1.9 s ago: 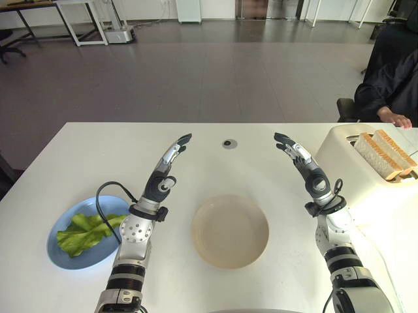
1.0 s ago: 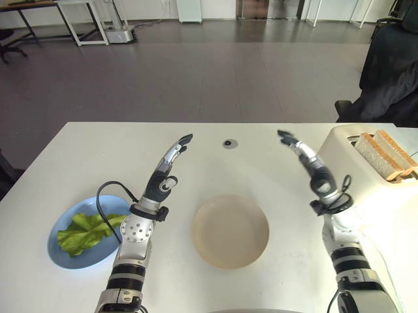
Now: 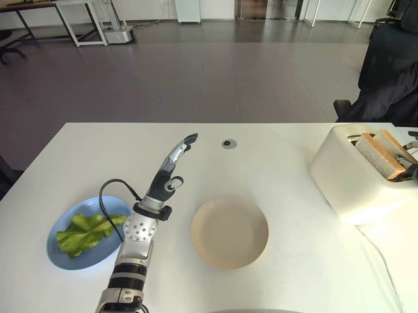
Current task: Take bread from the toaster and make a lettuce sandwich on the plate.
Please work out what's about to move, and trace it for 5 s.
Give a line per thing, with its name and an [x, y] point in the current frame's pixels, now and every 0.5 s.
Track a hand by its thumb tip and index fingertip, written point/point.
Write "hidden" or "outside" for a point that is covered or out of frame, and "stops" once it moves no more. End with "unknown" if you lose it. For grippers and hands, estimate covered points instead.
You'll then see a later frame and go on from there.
white bread slice: [394, 153] [395, 143] [315, 142] [263, 206] [238, 237] [236, 241] [236, 241] [236, 241] [236, 238] stops
green lettuce leaf: [88, 233] [88, 233] [88, 233] [88, 233] [88, 233] [89, 233] [87, 235] [128, 205] [184, 215] [229, 232] [231, 231]
beige plate: [230, 231] [230, 231] [230, 231] [230, 231] [233, 238] [236, 242] [236, 242] [236, 242] [233, 239] [231, 237] [231, 237]
left robot hand: [169, 187]/[197, 134] [170, 187]/[198, 134] [151, 180]/[183, 124] [105, 196]/[111, 161] [91, 206]/[86, 180] [93, 228]/[90, 206] [97, 236]/[100, 220] [128, 213]/[141, 192] [182, 223]/[195, 205] [228, 239]/[241, 225] [231, 240]/[245, 220]
right robot hand: [398, 158]/[408, 133] [401, 143]/[410, 131] [328, 136]/[330, 118] [270, 192]/[266, 178] [237, 217]/[227, 198] [240, 206]/[226, 183] [243, 202]/[228, 178] [249, 194]/[234, 171] [263, 182]/[248, 159] [275, 172]/[261, 150] [279, 171]/[265, 147]

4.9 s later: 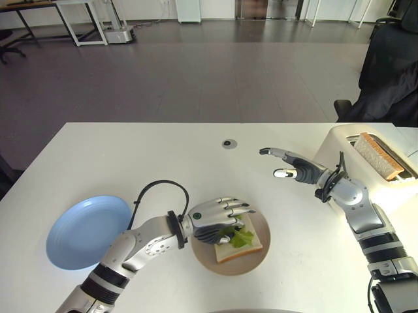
white bread slice: [236, 235] [236, 235] [236, 235] [236, 235] [236, 235] [236, 235] [236, 235] [245, 240] [255, 242] stops
white bread slice: [377, 158] [377, 158] [377, 158] [377, 156] [379, 121] [323, 141] [237, 215] [244, 224] [249, 226] stops
green lettuce leaf: [231, 231] [232, 229] [230, 229] [229, 229] [229, 229] [229, 229] [230, 232] [240, 238] [251, 239] stops
beige plate: [231, 237] [231, 237] [231, 237] [231, 237] [231, 237] [231, 237] [231, 237] [240, 240] [250, 241] stops
left robot hand: [231, 240]/[244, 225] [234, 241]/[249, 200] [219, 220]/[230, 172] [216, 216]/[225, 167] [211, 212]/[218, 163] [204, 227]/[216, 170] [203, 260]/[226, 190] [212, 273]/[234, 216] [219, 277]/[237, 231] [203, 285]/[217, 255] [172, 301]/[183, 292]
right robot hand: [274, 173]/[259, 151] [299, 160]/[290, 128] [371, 161]/[382, 136] [382, 165]/[390, 146] [398, 125]/[404, 110] [346, 133]/[345, 119] [246, 195]/[236, 184] [242, 205]/[233, 195] [248, 176]/[234, 172] [275, 207]/[259, 203] [312, 292]/[298, 284]
walking person's hand, left in image: outside outside outside outside outside outside outside [21, 71]/[14, 72] [97, 71]/[91, 72] [204, 67]/[199, 69] [299, 63]/[295, 64]

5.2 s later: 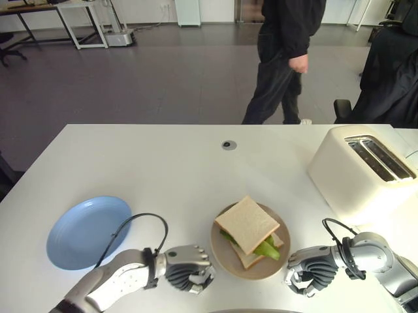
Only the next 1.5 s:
white bread slice: [254, 241] [249, 186] [247, 177] [247, 177]
white bread slice: [248, 224] [243, 173] [241, 164] [241, 164]
green lettuce leaf: [249, 237] [246, 182] [245, 173] [245, 173]
beige plate: [250, 241] [249, 183] [247, 175] [247, 175]
left robot hand: [199, 291]/[208, 283] [224, 218]/[230, 206] [213, 203]/[227, 177] [167, 175]/[197, 128]
right robot hand: [306, 294]/[292, 287] [282, 224]/[266, 213] [300, 200]/[269, 175] [323, 175]/[280, 134]
walking person's hand, left in image: [306, 71]/[302, 72] [348, 60]/[346, 59] [410, 70]/[410, 70] [396, 57]/[391, 59]

